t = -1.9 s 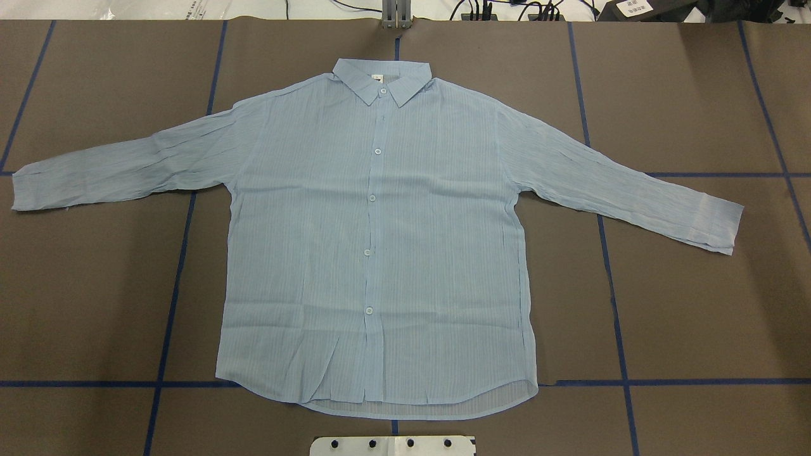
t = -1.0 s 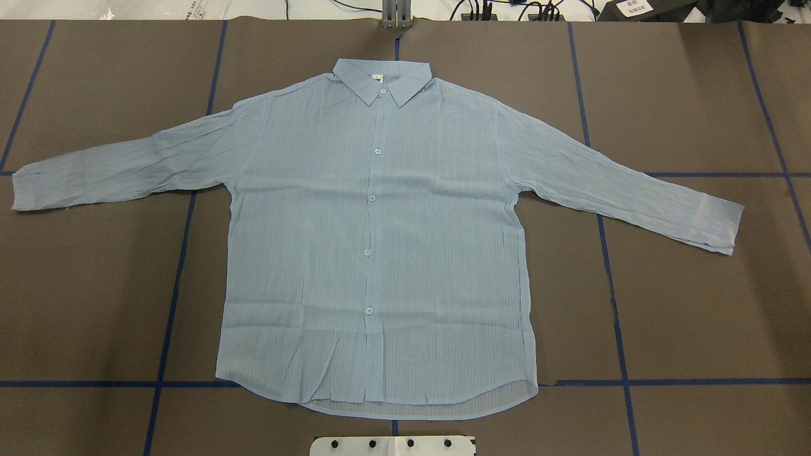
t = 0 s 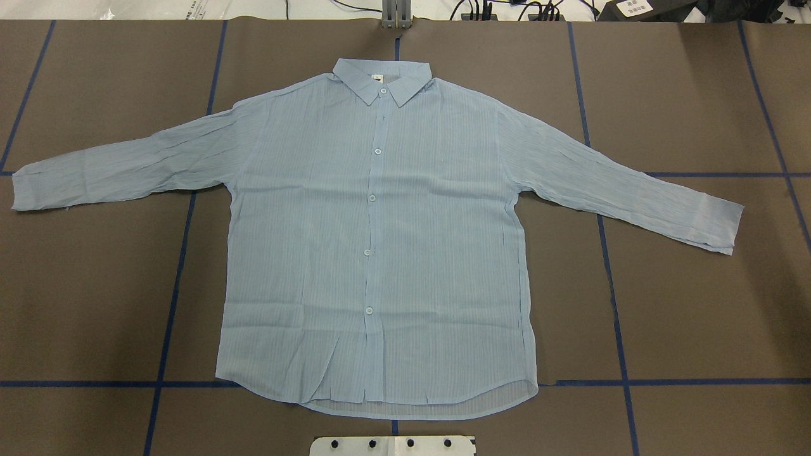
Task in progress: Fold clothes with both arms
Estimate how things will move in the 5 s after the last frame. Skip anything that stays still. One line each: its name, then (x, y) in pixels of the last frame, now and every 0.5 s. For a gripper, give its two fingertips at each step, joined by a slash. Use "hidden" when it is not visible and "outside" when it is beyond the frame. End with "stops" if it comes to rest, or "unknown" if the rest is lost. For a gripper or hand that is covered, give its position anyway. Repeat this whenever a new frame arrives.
robot's right gripper: outside (787, 197)/outside (738, 212)/(780, 204) (714, 228)/(756, 223) (720, 237)/(757, 233) (717, 236)/(752, 232) (716, 236)/(748, 232) (719, 238)/(747, 234) (720, 238)/(745, 235) (722, 237)/(739, 235) (724, 235)/(733, 234)

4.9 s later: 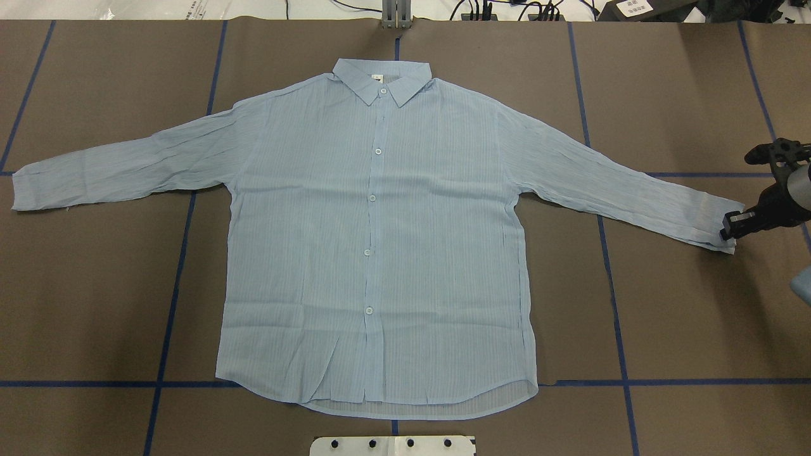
light blue shirt: (376, 232) (376, 232) (376, 232) (378, 232) (379, 232) (377, 231) (370, 231) (360, 232) stops
robot's right gripper: (723, 235)/(734, 234) (726, 236)/(736, 235) (728, 239)/(741, 237) (729, 239)/(740, 238) (733, 235)/(733, 235) (713, 202)/(713, 202) (605, 140)/(605, 140) (447, 91)/(447, 91) (357, 86)/(357, 86) (334, 113)/(334, 113) (322, 117)/(322, 117)

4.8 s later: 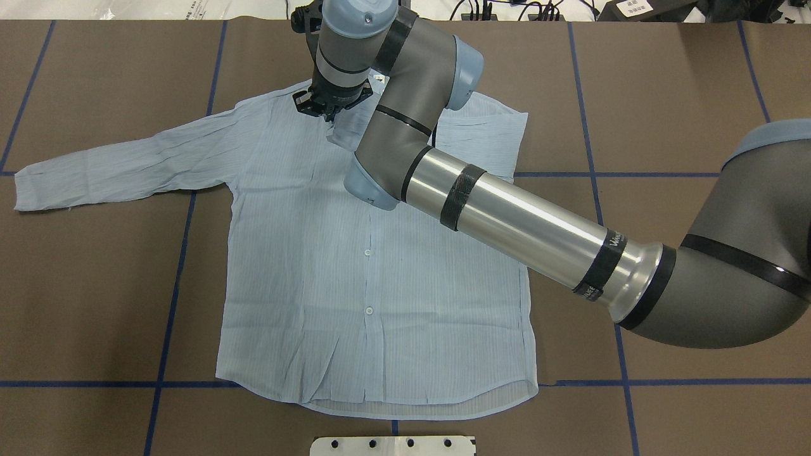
robot's right gripper: (328, 117)/(328, 117) (307, 119)/(307, 119) (277, 118)/(304, 114) (274, 123)/(322, 119) (314, 149)/(358, 145) (323, 155)/(365, 152) (321, 155)/(361, 152) (315, 156)/(355, 152) (311, 159)/(351, 155) (290, 162)/(330, 158) (249, 158)/(293, 154)

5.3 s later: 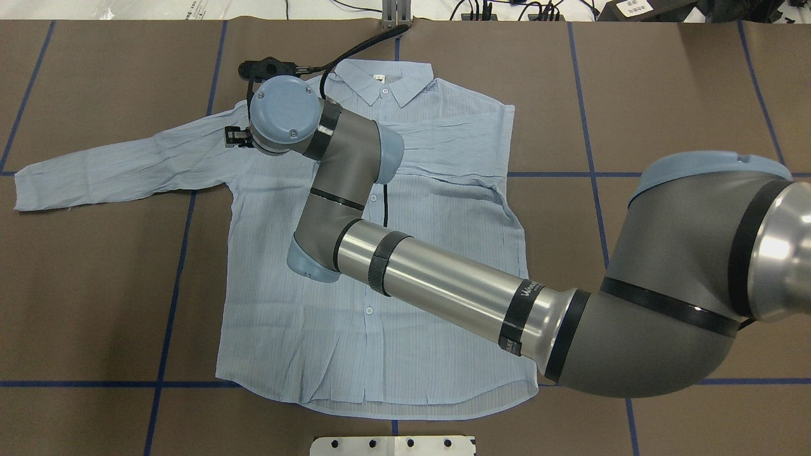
robot's right gripper: (247, 143)/(292, 141) (291, 131)/(336, 129) (315, 144)/(356, 140) (311, 155)/(352, 151) (309, 158)/(350, 153) (297, 156)/(338, 151) (274, 157)/(317, 152) (237, 161)/(282, 156) (212, 156)/(261, 153) (229, 112)/(282, 114) (324, 91)/(379, 88)

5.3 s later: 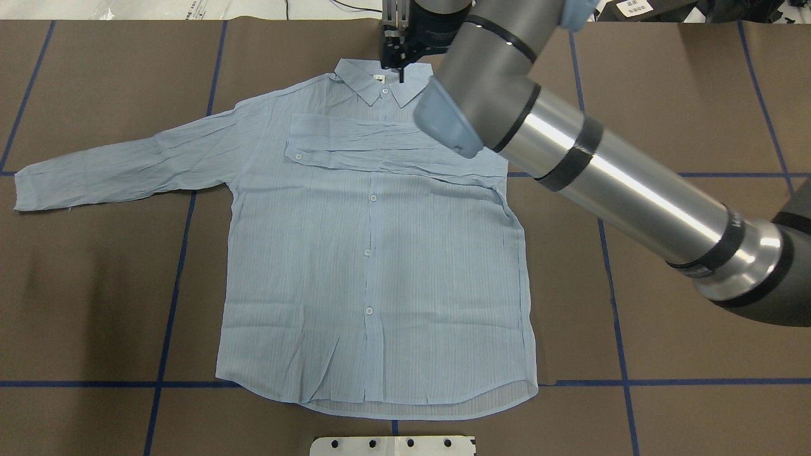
robot's left gripper: outside outside/(17, 195) outside/(24, 192) outside/(28, 192) (6, 204)/(34, 195) (9, 205)/(34, 198) (9, 207)/(34, 200) (14, 210)/(35, 203) (24, 210)/(34, 208) (28, 208)/(29, 208) (23, 194)/(25, 194)
robot's right gripper: (401, 79)/(456, 72) (457, 77)/(512, 69) (457, 84)/(511, 75) (453, 91)/(506, 82) (457, 96)/(509, 86) (458, 96)/(509, 87) (457, 96)/(508, 87) (456, 99)/(507, 90) (455, 102)/(506, 92) (456, 105)/(507, 95) (459, 108)/(510, 98)

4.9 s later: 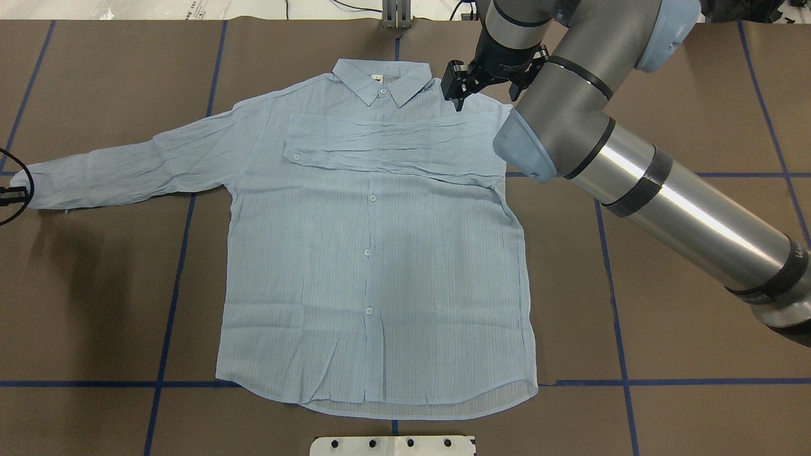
light blue shirt: (352, 237) (355, 236) (357, 236) (363, 238) (370, 240) (376, 242) stops
robot's left gripper: (26, 197)/(27, 197) (24, 175)/(25, 175) (56, 137)/(57, 137) (158, 85)/(159, 85) (287, 83)/(288, 82) (355, 110)/(356, 110) (376, 144)/(377, 143) (396, 150)/(397, 149) (419, 173)/(421, 172) (412, 200)/(447, 186) (385, 204)/(429, 190)
robot's right gripper: (459, 107)/(509, 98) (462, 110)/(512, 101) (472, 111)/(521, 102) (511, 103)/(560, 95) (576, 93)/(624, 80) (595, 93)/(643, 80) (597, 94)/(645, 81) (597, 95)/(646, 82) (597, 95)/(645, 83) (595, 94)/(643, 81) (597, 117)/(644, 107)

